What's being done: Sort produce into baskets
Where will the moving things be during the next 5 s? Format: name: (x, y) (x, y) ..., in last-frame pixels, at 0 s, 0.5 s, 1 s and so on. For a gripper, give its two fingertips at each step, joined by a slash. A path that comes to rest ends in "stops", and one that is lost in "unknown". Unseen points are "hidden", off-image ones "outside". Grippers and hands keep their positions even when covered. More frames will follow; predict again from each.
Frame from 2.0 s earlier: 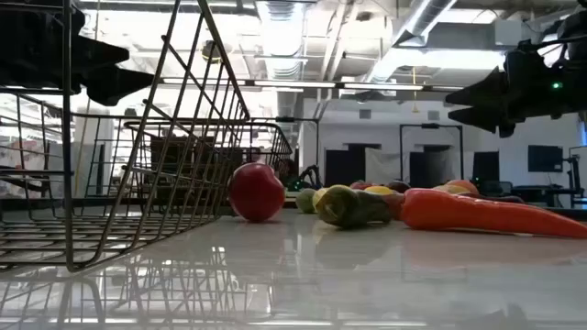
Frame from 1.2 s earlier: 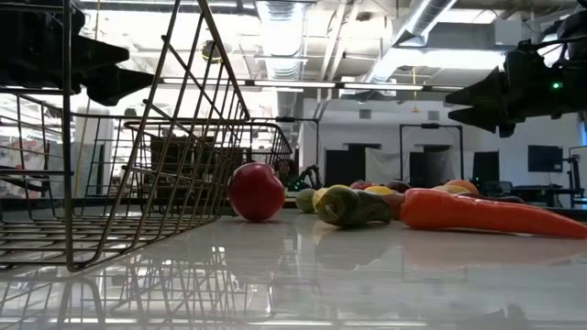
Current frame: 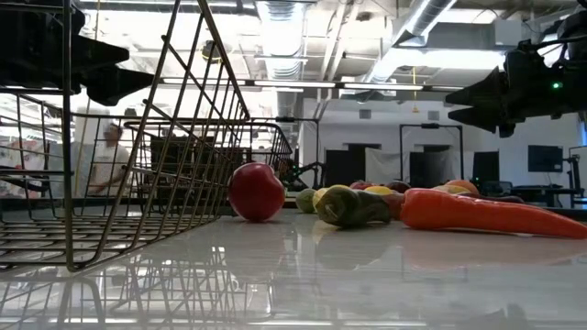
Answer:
robot's left gripper: (155, 79)/(128, 58) (155, 79)/(128, 58) (154, 89)/(133, 43) (154, 91)/(134, 41) (154, 92)/(138, 45) (153, 100)/(153, 68) (153, 101)/(154, 66) (158, 57)/(162, 24) (233, 39)/(246, 20) (305, 89)/(310, 79) (326, 141)/(319, 138)
robot's right gripper: (446, 104)/(450, 121) (446, 104)/(450, 121) (445, 99)/(449, 120) (446, 88)/(450, 113) (448, 80)/(446, 109) (450, 81)/(444, 112) (445, 68)/(436, 101) (437, 83)/(428, 114) (422, 93)/(415, 120) (427, 110)/(419, 136) (431, 116)/(425, 139)

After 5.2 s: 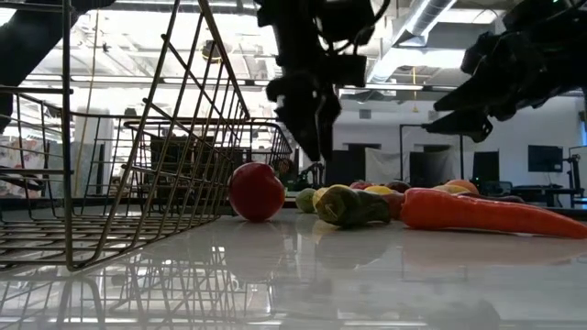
green pepper: (353, 206) (353, 206) (353, 206) (353, 206) (354, 202) (356, 182) (358, 162) (289, 140) (231, 132) (213, 182) (205, 202)
robot's left gripper: (328, 159)/(314, 162) (342, 171)/(324, 176) (354, 161)/(362, 146) (359, 161)/(387, 154) (340, 207)/(369, 214) (336, 212)/(354, 222) (346, 159)/(354, 161) (287, 94)/(294, 96) (229, 123)/(240, 124) (264, 102)/(278, 93) (353, 108)/(359, 92)
robot's right gripper: (432, 107)/(426, 130) (436, 96)/(429, 120) (430, 108)/(430, 128) (428, 100)/(427, 121) (429, 100)/(428, 122) (430, 97)/(428, 119) (430, 98)/(428, 119) (431, 101)/(429, 122) (429, 100)/(428, 121) (429, 100)/(428, 121) (433, 113)/(433, 131)

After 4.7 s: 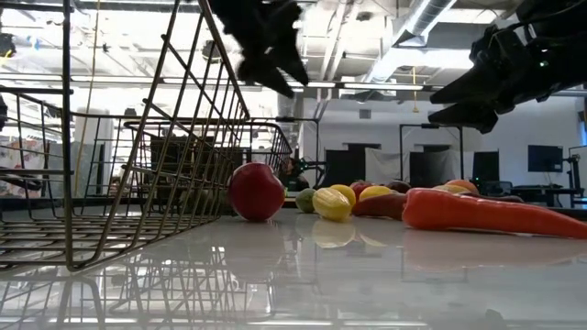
orange carrot: (489, 213) (489, 213) (489, 213) (487, 214) (486, 214) (464, 182) (362, 121) (262, 133) (227, 162) (219, 176) (212, 190)
robot's left gripper: (295, 97)/(308, 88) (389, 118)/(393, 104) (440, 167)/(448, 165) (428, 198)/(437, 205) (425, 200)/(433, 208) (415, 193)/(418, 197) (325, 87)/(326, 89) (226, 117)/(236, 120) (222, 125)/(238, 130) (271, 78)/(286, 77) (309, 96)/(327, 96)
robot's right gripper: (429, 101)/(428, 122) (434, 110)/(434, 128) (443, 86)/(440, 109) (443, 86)/(440, 109) (443, 86)/(440, 109) (443, 86)/(440, 109) (443, 87)/(441, 110) (443, 85)/(440, 109) (440, 88)/(440, 110) (438, 91)/(440, 111) (426, 104)/(431, 122)

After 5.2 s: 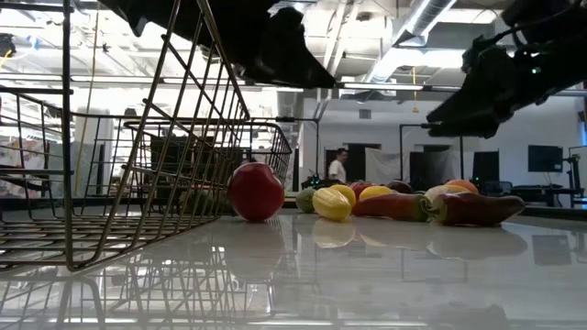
red chili pepper: (392, 206) (392, 206) (392, 206) (392, 206) (392, 206) (392, 190) (369, 97) (341, 39) (338, 39) (334, 39) (330, 39)
white garlic bulb: (449, 202) (449, 202) (449, 202) (459, 202) (477, 203) stops
robot's left gripper: (315, 84)/(334, 85) (303, 75)/(322, 74) (248, 44)/(262, 37) (244, 47)/(256, 39) (248, 47)/(258, 37) (257, 58)/(267, 42) (280, 81)/(292, 64) (296, 57)/(308, 34) (305, 27)/(311, 0) (305, 24)/(308, 13) (304, 23)/(307, 15)
robot's right gripper: (426, 122)/(429, 137) (375, 149)/(384, 156) (357, 182)/(370, 174) (394, 210)/(404, 201) (395, 213)/(401, 208) (391, 194)/(394, 188) (365, 96)/(368, 100) (343, 40)/(343, 48) (330, 40)/(331, 47) stops

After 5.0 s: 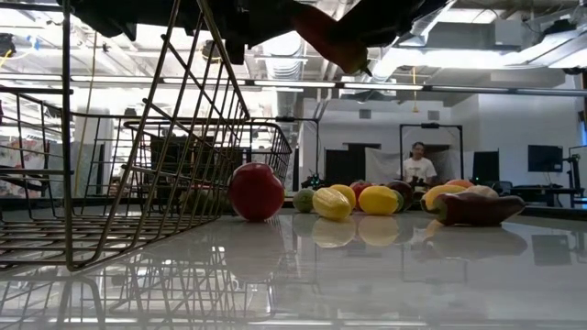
red chili pepper: (330, 39) (326, 51) (282, 98) (229, 153) (187, 198) stops
robot's left gripper: (304, 23)/(307, 15) (303, 29)/(307, 21) (254, 42)/(259, 38) (224, 80)/(236, 77) (243, 72)/(255, 65) (252, 72)/(262, 64) (252, 72)/(261, 65) (253, 71)/(263, 63) (320, 73)/(328, 61) (354, 40)/(366, 27) (359, 31)/(369, 19)
robot's right gripper: (327, 38)/(329, 49) (325, 32)/(328, 42) (347, 26)/(350, 35) (362, 42)/(363, 51) (370, 119)/(376, 124) (433, 166)/(423, 167) (467, 217)/(447, 210) (445, 197)/(434, 194) outside/(350, 2) outside outside

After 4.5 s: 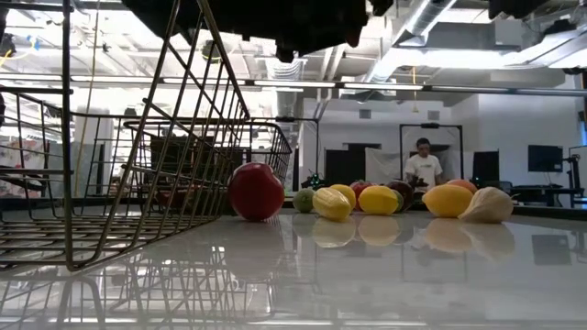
dark maroon pepper: hidden hidden hidden (325, 28) (267, 72) (180, 193) stops
yellow lemon: (379, 201) (379, 201) (379, 201) (379, 201) (379, 201) (379, 201) (379, 201) (380, 201) (393, 199) (383, 159) (313, 121)
robot's left gripper: (355, 38)/(367, 25) (359, 30)/(369, 19) (361, 31)/(366, 25) (328, 69)/(332, 67) (261, 98)/(265, 100) (226, 123)/(234, 129) (263, 96)/(274, 97) (270, 88)/(281, 88) (270, 89)/(281, 89) (272, 89)/(282, 88) (280, 18)/(286, 8)
robot's right gripper: outside outside outside outside/(379, 27) (410, 51)/(407, 73) (410, 62)/(410, 82) (390, 131)/(401, 134) (367, 176)/(379, 171) (376, 212)/(385, 203) (369, 160)/(377, 160) (329, 25)/(323, 54)

